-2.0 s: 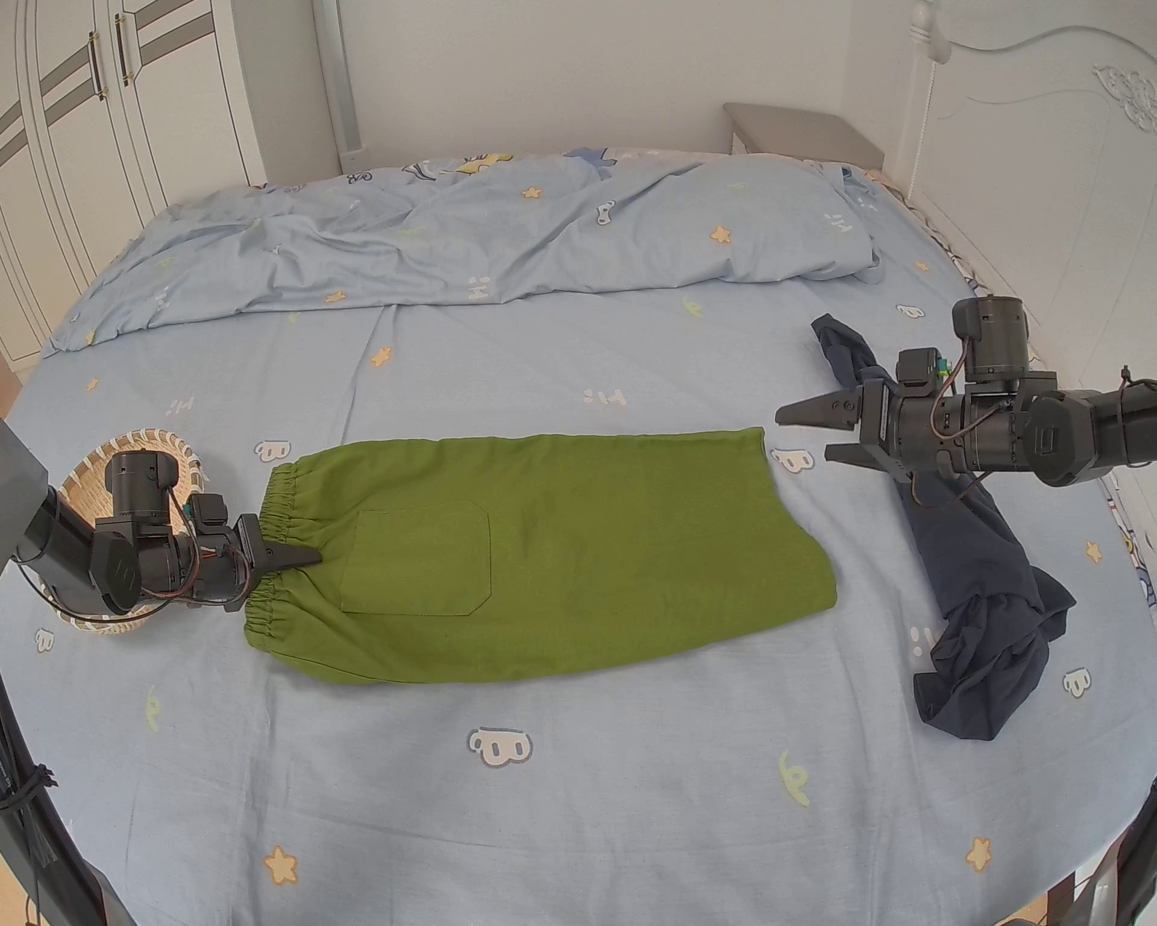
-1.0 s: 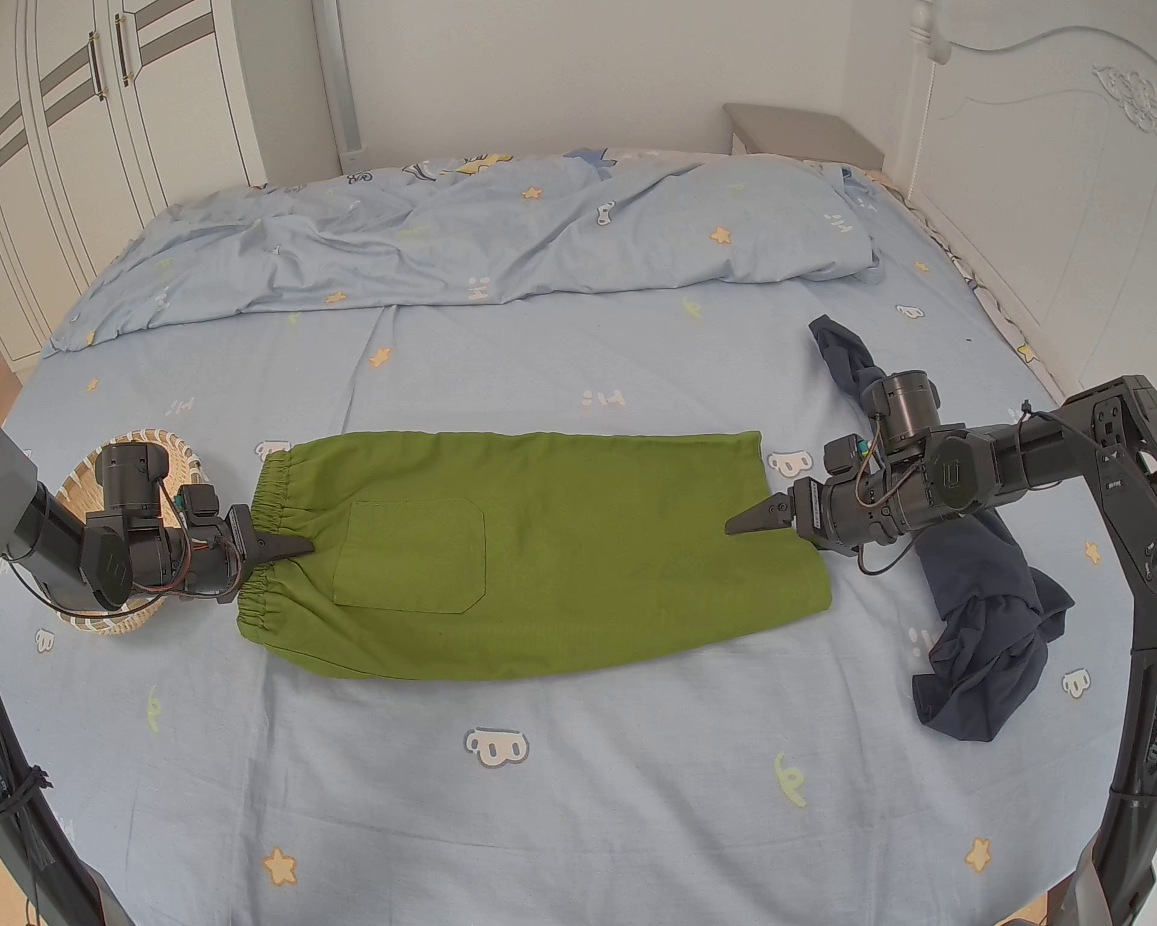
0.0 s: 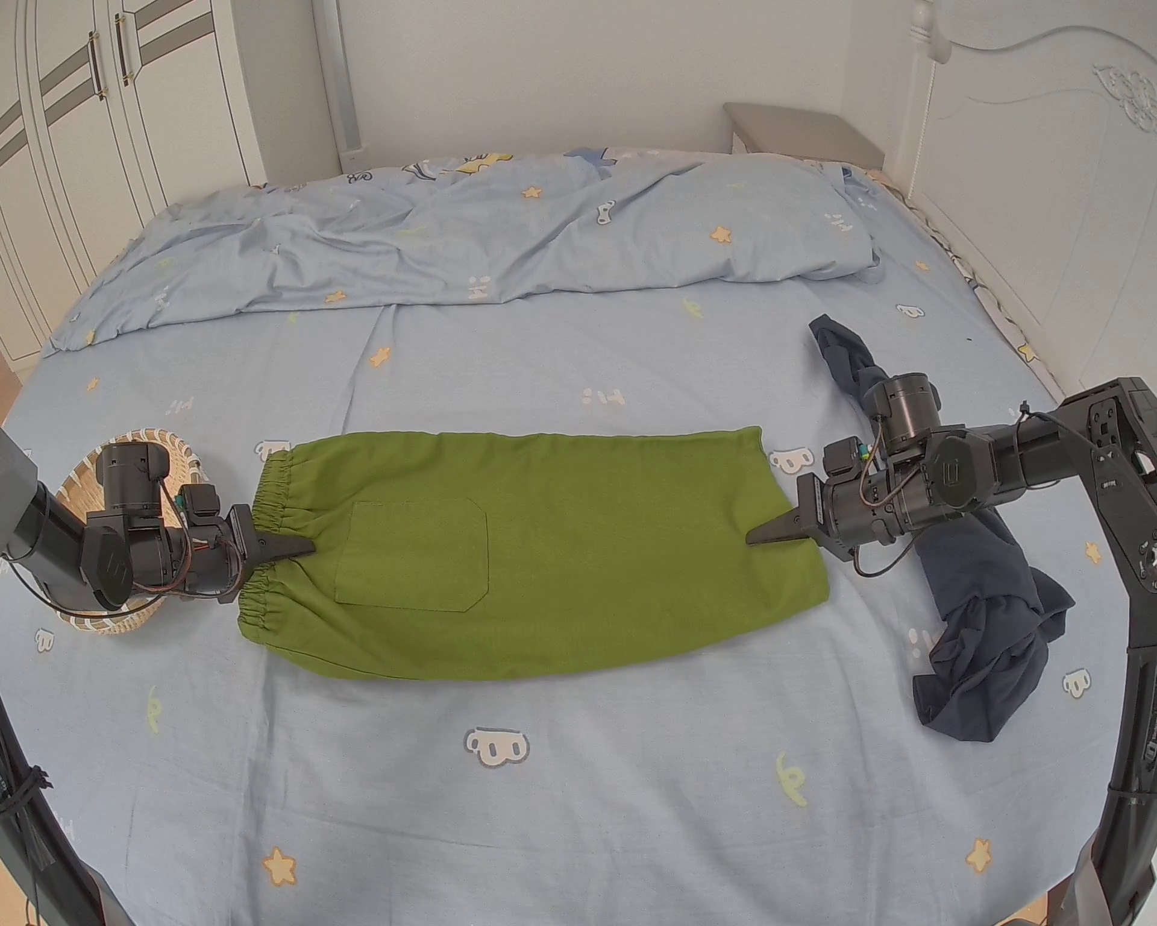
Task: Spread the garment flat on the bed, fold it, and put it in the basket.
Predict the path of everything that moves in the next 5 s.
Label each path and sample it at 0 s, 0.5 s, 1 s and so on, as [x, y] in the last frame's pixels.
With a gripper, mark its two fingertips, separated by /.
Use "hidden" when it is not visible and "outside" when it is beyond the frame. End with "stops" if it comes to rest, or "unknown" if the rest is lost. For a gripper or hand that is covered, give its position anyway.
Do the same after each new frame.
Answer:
green shorts: [533, 552] [539, 552] [550, 600] [553, 738] [536, 762] [510, 764] [465, 754] [428, 742] [442, 736] [484, 739] [525, 743]
robot's left gripper: [300, 548]/[305, 541] [292, 561]/[298, 553] [263, 594]/[269, 586] [254, 717]/[260, 711] [249, 734]/[255, 730] [226, 720]/[233, 717] [191, 688]/[198, 686] [146, 652]/[156, 652] [222, 637]/[235, 636] [328, 662]/[346, 660] [448, 698]/[470, 695]
robot's right gripper: [748, 538]/[751, 540] [767, 501]/[770, 504] [808, 559]/[811, 562] [820, 699]/[824, 700] [790, 751]/[804, 752] [800, 712]/[844, 723] [766, 775]/[809, 765] [799, 597]/[840, 615] [802, 546]/[844, 570] stops

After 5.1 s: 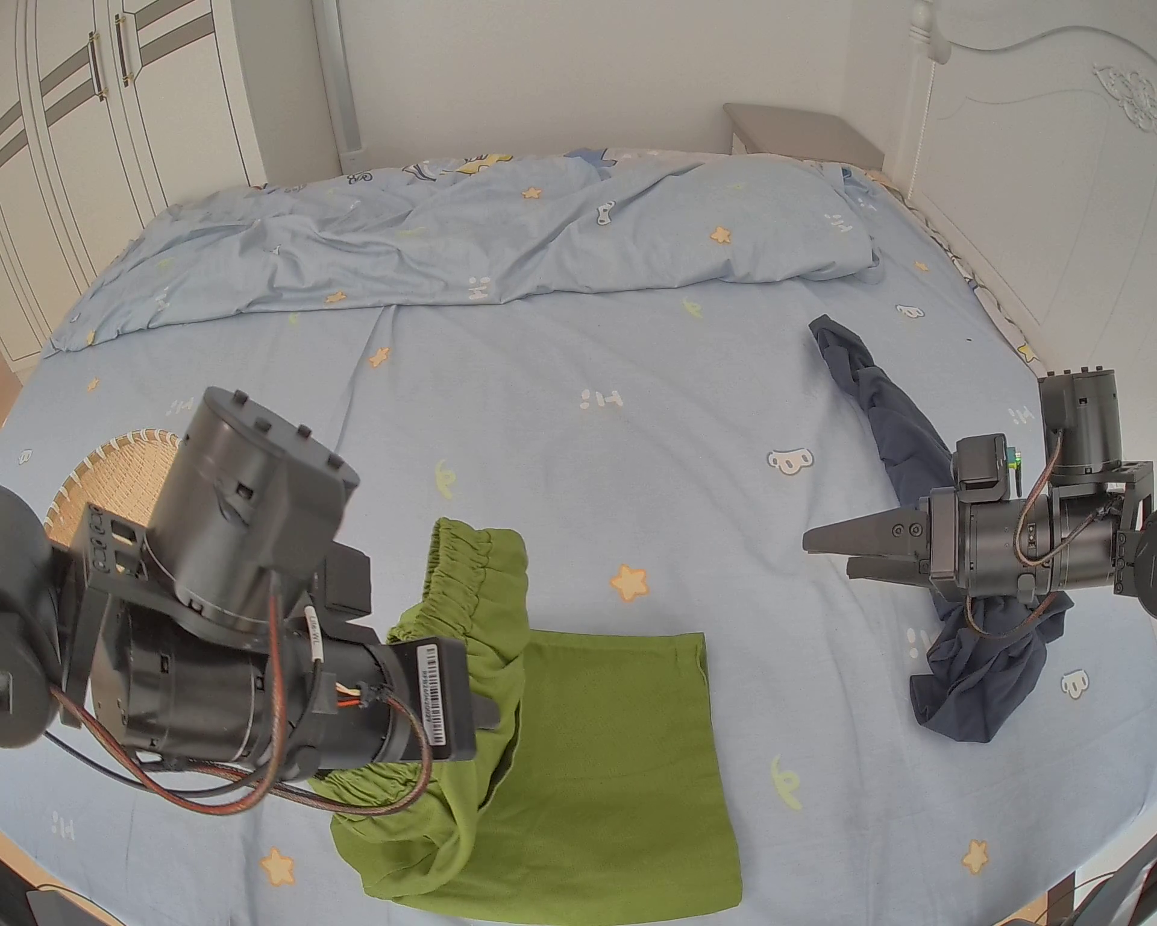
green shorts: [533, 743] [555, 752] [562, 764] [564, 770] [564, 770] [564, 770] [564, 770] [572, 772] stops
robot's left gripper: [469, 705]/[492, 703] [559, 733]/[582, 730] [573, 759]/[677, 752] [603, 742]/[725, 719] [411, 698]/[468, 656] [382, 704]/[425, 670] [384, 708]/[428, 674] [386, 709]/[429, 676] [401, 733]/[438, 704] [404, 758]/[443, 739] [454, 782]/[499, 775]
robot's right gripper: [801, 545]/[843, 568] [789, 557]/[835, 578] [784, 564]/[831, 585] [783, 565]/[830, 586] [773, 592]/[819, 604] [615, 833]/[681, 789] outside/[628, 875] outside/[662, 892] [653, 907]/[718, 867] [679, 785]/[737, 742] [768, 647]/[807, 626]

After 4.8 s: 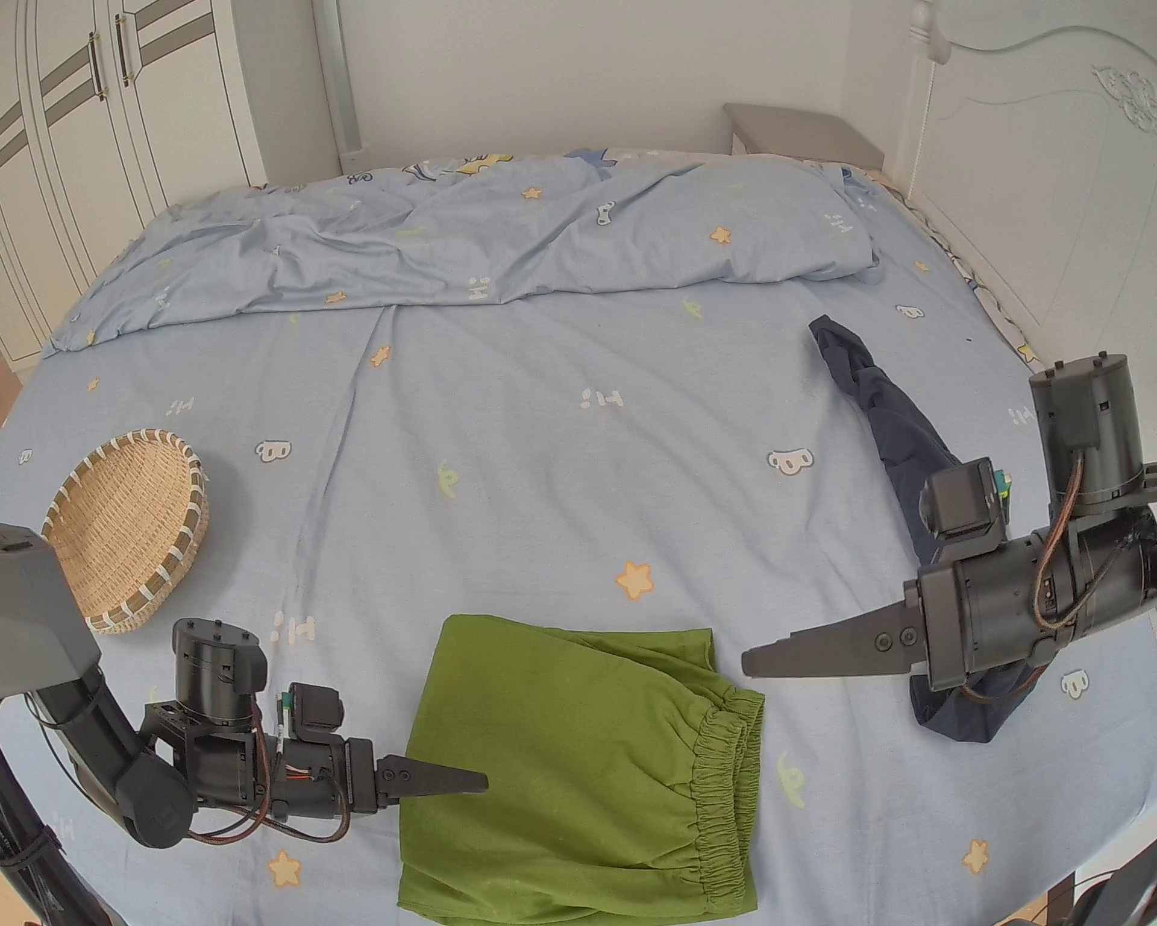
green shorts: [577, 772] [577, 772] [571, 758] [539, 736] [482, 697] [454, 644] [443, 628] [438, 621] [427, 611] [364, 537] [302, 464]
robot's left gripper: [433, 786]/[476, 774] [467, 770]/[510, 764] [486, 730]/[490, 730] [466, 719]/[469, 718] [417, 640]/[421, 637] [399, 594]/[402, 591] [374, 560]/[377, 556] [389, 576]/[393, 572] [393, 565]/[397, 561] [364, 433]/[368, 430] [241, 342]/[244, 338]
robot's right gripper: [741, 666]/[787, 644] [805, 629]/[832, 607] [859, 500]/[875, 513] [869, 482]/[887, 502] stops

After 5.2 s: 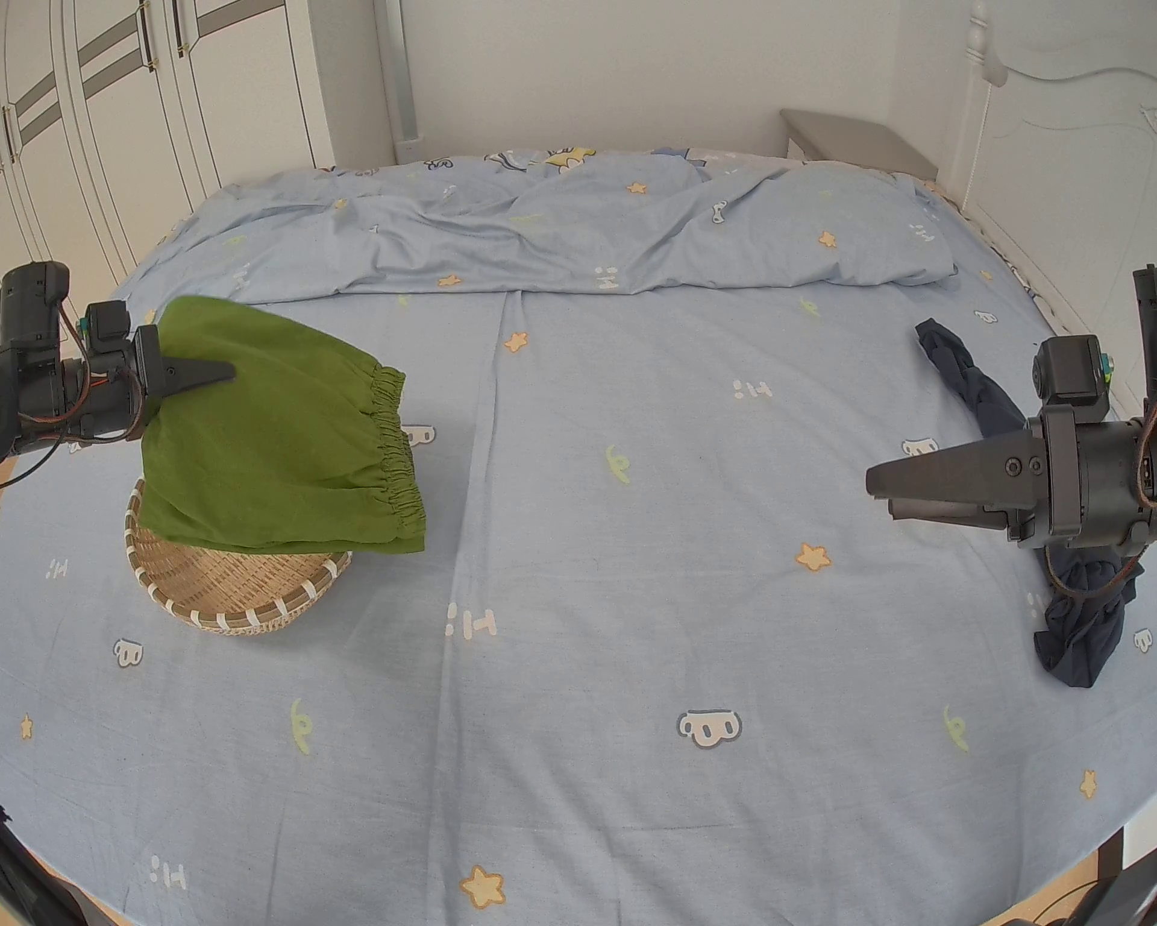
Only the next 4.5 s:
green shorts: [277, 434] [274, 482] [278, 503] stops
robot's left gripper: [223, 369]/[226, 365] [190, 453]/[193, 449] [228, 527]/[234, 525] [190, 521]/[253, 498] [109, 471]/[180, 452] [85, 534]/[164, 515] [19, 737]/[82, 740] [50, 781]/[123, 808] [60, 782]/[137, 826] [60, 783]/[137, 826]
robot's right gripper: [866, 484]/[887, 504] [867, 485]/[887, 505] [866, 491]/[886, 509] [865, 492]/[885, 511] [869, 509]/[888, 521] [1001, 739]/[1001, 666] [1064, 852]/[1079, 770] [1098, 793]/[1141, 750] [1098, 760]/[1153, 725] [1091, 773]/[1151, 733]

